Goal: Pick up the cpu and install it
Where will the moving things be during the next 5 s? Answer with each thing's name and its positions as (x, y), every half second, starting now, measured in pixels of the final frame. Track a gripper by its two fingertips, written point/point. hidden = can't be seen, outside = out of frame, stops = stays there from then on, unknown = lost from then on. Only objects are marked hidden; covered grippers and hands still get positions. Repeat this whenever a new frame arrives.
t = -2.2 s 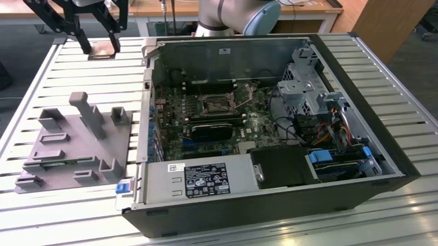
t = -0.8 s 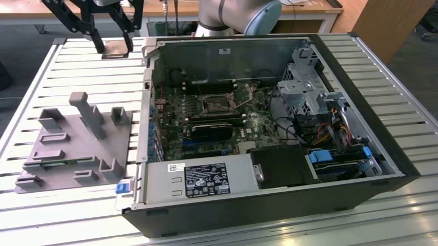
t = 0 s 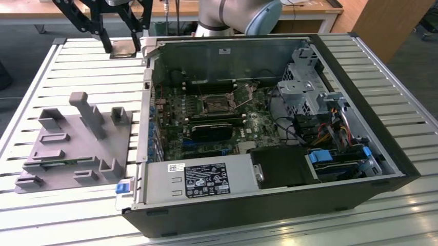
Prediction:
silver square CPU: (123, 49) (129, 49) (133, 49) (137, 49) (142, 48) (146, 48) (150, 48) (155, 47) (159, 47) (162, 47) (166, 47)
gripper: (141, 60)/(117, 62) (145, 60)/(122, 61) (150, 59)/(126, 61) (154, 59)/(130, 61) (158, 59)/(135, 60) (162, 58)/(139, 60) (166, 58)/(143, 60) (169, 58)/(146, 60) (173, 58)/(150, 59) (177, 57)/(154, 59) (180, 57)/(158, 59)

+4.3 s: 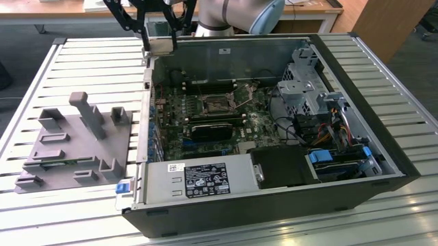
silver square CPU: (161, 47) (164, 47) (168, 47) (172, 46) (176, 46) (180, 46) (184, 46) (187, 46) (190, 46) (194, 45) (197, 45)
gripper: (175, 57)/(152, 59) (179, 57)/(156, 59) (183, 57)/(160, 58) (186, 56)/(164, 58) (189, 56)/(167, 58) (193, 56)/(170, 58) (196, 56)/(174, 57) (200, 55)/(178, 57) (203, 55)/(181, 57) (206, 54)/(184, 56) (209, 54)/(187, 56)

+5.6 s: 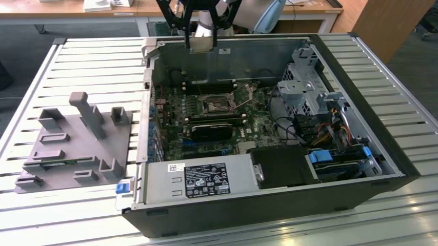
silver square CPU: (201, 45) (205, 45) (209, 44) (212, 44) (215, 44) (218, 44) (221, 43) (224, 43) (227, 43) (231, 42) (234, 42)
gripper: (212, 54)/(190, 55) (216, 53)/(194, 55) (219, 53)/(198, 54) (222, 52)/(201, 54) (225, 52)/(204, 54) (228, 52)/(207, 53) (231, 52)/(210, 53) (234, 51)/(213, 53) (236, 51)/(215, 52) (240, 51)/(219, 52) (243, 50)/(222, 52)

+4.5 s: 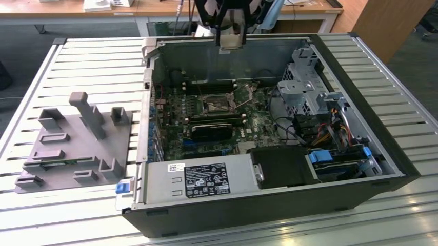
silver square CPU: (231, 42) (234, 42) (237, 42) (241, 41) (244, 41) (247, 41) (250, 41) (253, 40) (256, 40) (258, 40) (261, 40)
gripper: (240, 51)/(219, 52) (243, 50)/(222, 52) (246, 50)/(225, 51) (249, 49)/(229, 51) (252, 49)/(232, 50) (255, 49)/(235, 50) (258, 48)/(237, 50) (260, 48)/(240, 49) (263, 48)/(243, 49) (266, 47)/(246, 49) (268, 47)/(248, 48)

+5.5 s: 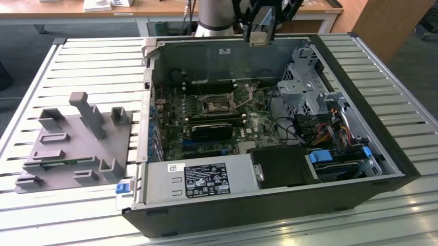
silver square CPU: (259, 40) (250, 40) (244, 41) (239, 42) (237, 42) (235, 43) (233, 43) (232, 44) stops
gripper: (266, 46)/(247, 47) (258, 48)/(238, 49) (250, 49)/(230, 51) (247, 50)/(227, 52) (243, 51)/(223, 52) (241, 51)/(221, 52) (240, 51)/(220, 52) (241, 52)/(220, 53) (241, 53)/(221, 53) stops

